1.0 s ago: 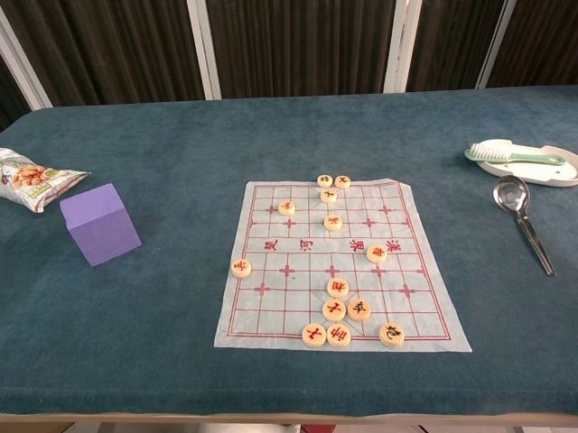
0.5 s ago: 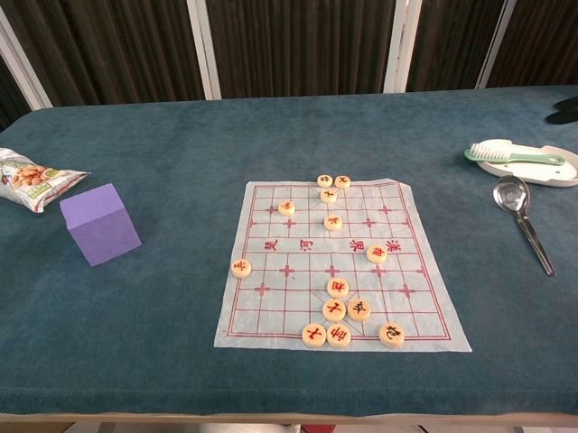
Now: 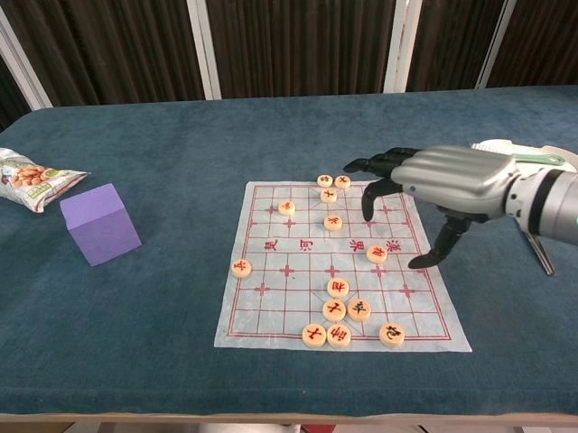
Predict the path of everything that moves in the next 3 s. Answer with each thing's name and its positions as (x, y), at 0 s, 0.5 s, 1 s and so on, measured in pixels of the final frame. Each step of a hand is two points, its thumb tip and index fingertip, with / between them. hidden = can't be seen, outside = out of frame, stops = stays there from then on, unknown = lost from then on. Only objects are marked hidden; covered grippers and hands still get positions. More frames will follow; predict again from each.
round wooden chess piece with red character: (377, 253) (377, 253) (375, 253) (369, 252) (382, 243) (422, 281) (427, 289)
silver and black robot hand: (409, 265)/(368, 220) (385, 260)/(364, 237) (382, 260)/(370, 241) (377, 260)/(367, 244) (390, 251)/(377, 234) (431, 289)/(417, 271) (442, 288)/(417, 271)

